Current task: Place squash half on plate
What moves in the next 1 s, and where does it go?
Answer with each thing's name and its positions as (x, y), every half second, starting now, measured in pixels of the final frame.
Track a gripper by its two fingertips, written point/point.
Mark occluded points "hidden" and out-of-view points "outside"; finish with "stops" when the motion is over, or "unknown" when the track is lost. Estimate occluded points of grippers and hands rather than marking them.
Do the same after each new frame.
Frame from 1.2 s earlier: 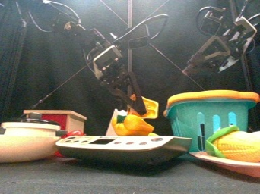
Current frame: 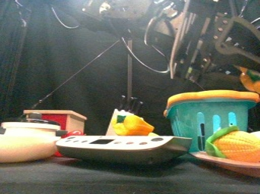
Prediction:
yellow squash half: (255, 79) (258, 92) hidden
left gripper: (258, 79)/(258, 79) (258, 94)/(258, 107) (258, 91)/(258, 117)

